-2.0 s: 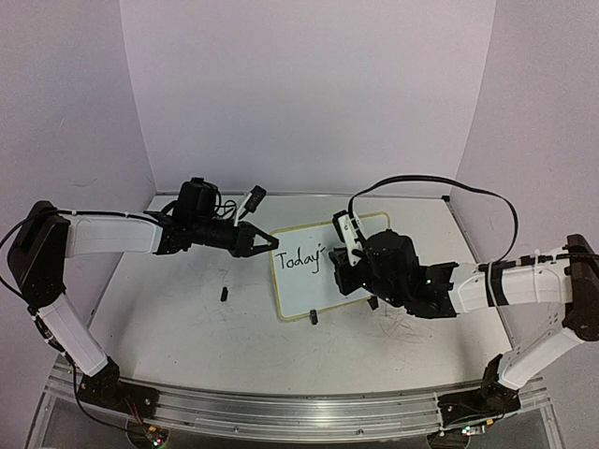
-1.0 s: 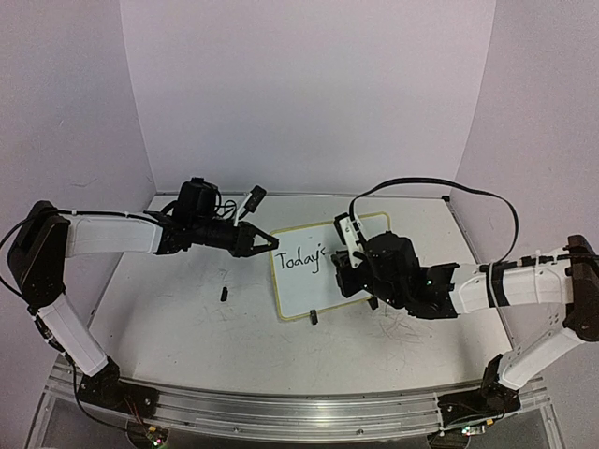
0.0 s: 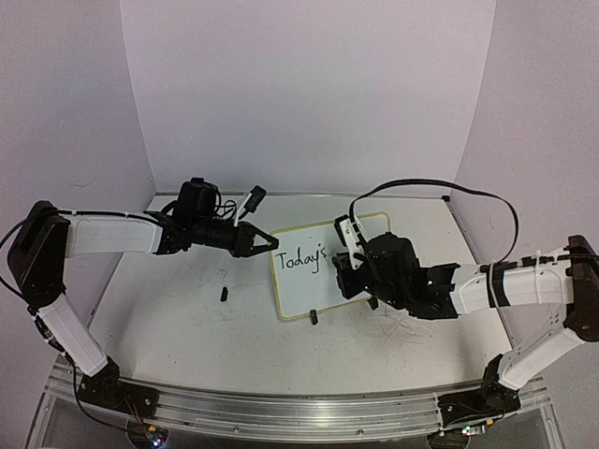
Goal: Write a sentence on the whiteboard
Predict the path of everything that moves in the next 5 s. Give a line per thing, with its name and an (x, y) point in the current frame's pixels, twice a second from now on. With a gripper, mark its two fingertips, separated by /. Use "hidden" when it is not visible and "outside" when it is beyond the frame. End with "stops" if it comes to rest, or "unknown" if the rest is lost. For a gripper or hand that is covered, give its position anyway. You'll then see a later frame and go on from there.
whiteboard marker: (343, 261) (342, 262) (345, 260) (356, 255) stops
robot's right gripper: (335, 259)/(338, 258) (334, 261)/(336, 259) (337, 259)/(339, 257) (349, 252)/(352, 251) (348, 253)/(351, 252) (348, 253)/(350, 252) (345, 255)/(348, 254) (346, 257)/(349, 256) (349, 256)/(351, 255) stops

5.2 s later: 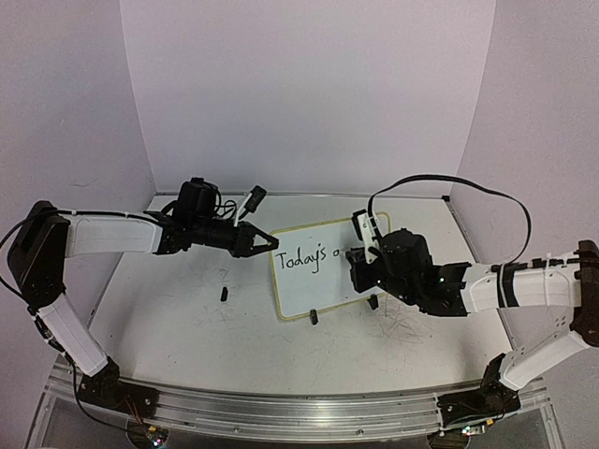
whiteboard marker: (358, 254) (358, 256) (362, 254) (373, 245) (378, 240) (376, 244) (375, 248) (371, 249) (365, 247) stops
robot's right gripper: (349, 254)/(352, 253) (349, 256)/(352, 255) (350, 256)/(353, 255) (370, 233)/(372, 233) (365, 243)/(367, 242) (362, 249)/(365, 247) (365, 247)/(368, 246) (363, 249)/(366, 248) (357, 245)/(359, 244) stops

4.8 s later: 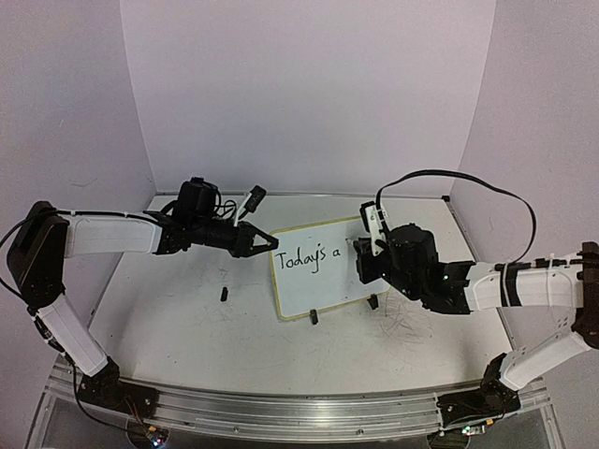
whiteboard marker: (365, 245) (364, 248) (365, 255) (366, 255) (368, 254) (370, 254) (369, 255) (368, 255) (377, 244) (373, 243) (372, 244)
robot's right gripper: (357, 243)/(359, 242) (356, 247)/(359, 246) (357, 256)/(360, 256) (357, 254)/(360, 253) (360, 251)/(363, 250) (362, 253)/(364, 252) (360, 256)/(363, 255) (359, 255)/(361, 254) (368, 243)/(371, 243) (364, 241)/(367, 240) (363, 241)/(366, 241)

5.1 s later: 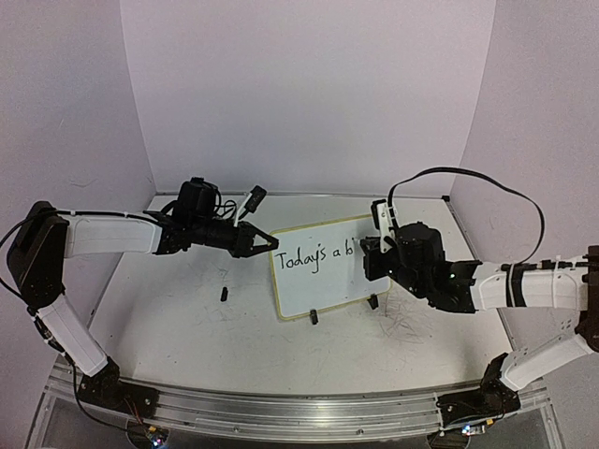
whiteboard marker: (372, 244) (372, 250) (372, 253) (375, 254) (375, 255) (376, 254) (377, 252) (376, 251) (375, 252) (375, 254) (375, 257)
robot's right gripper: (363, 242)/(366, 241) (363, 249)/(366, 249) (364, 253)/(367, 252) (368, 251)/(371, 250) (366, 255)/(368, 255) (367, 255)/(369, 254) (368, 251)/(371, 250) (367, 249)/(370, 248) (366, 251)/(369, 250) stops

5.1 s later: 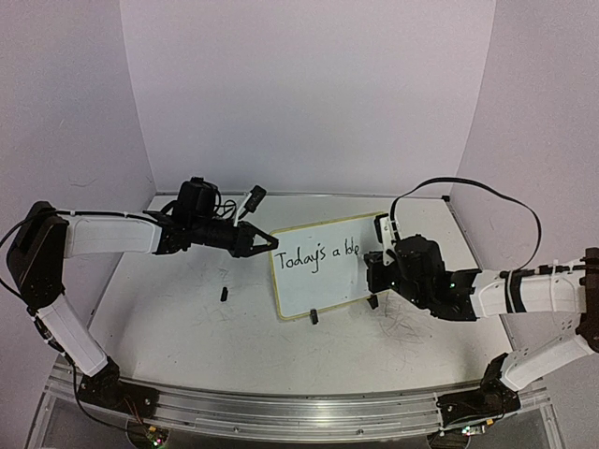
whiteboard marker: (375, 257) (388, 251) (388, 251) (383, 255) stops
robot's right gripper: (367, 256)/(370, 256) (380, 248)/(382, 248) (378, 249)/(381, 248) (374, 253)/(376, 252) (375, 252)/(377, 252) (373, 247)/(376, 246) (374, 246)/(376, 245) (371, 247)/(373, 247) stops

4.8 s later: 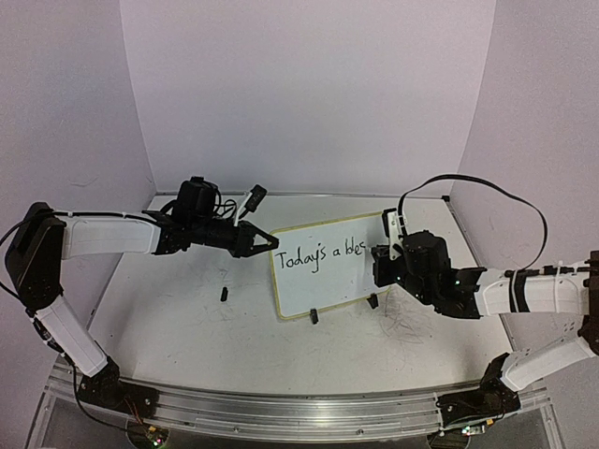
whiteboard marker: (383, 251) (382, 253) (390, 248) (390, 247) (388, 247) (385, 248) (385, 249) (387, 250) (386, 250) (386, 251) (399, 249)
robot's right gripper: (374, 250)/(377, 249) (373, 251)/(375, 250) (382, 247)/(384, 246) (382, 246)/(384, 245) (380, 244)/(383, 244) (377, 247)/(379, 246) (377, 248)/(380, 248) (379, 249)/(381, 248) (378, 250)/(381, 249) (376, 251)/(379, 251) (392, 247)/(394, 246)

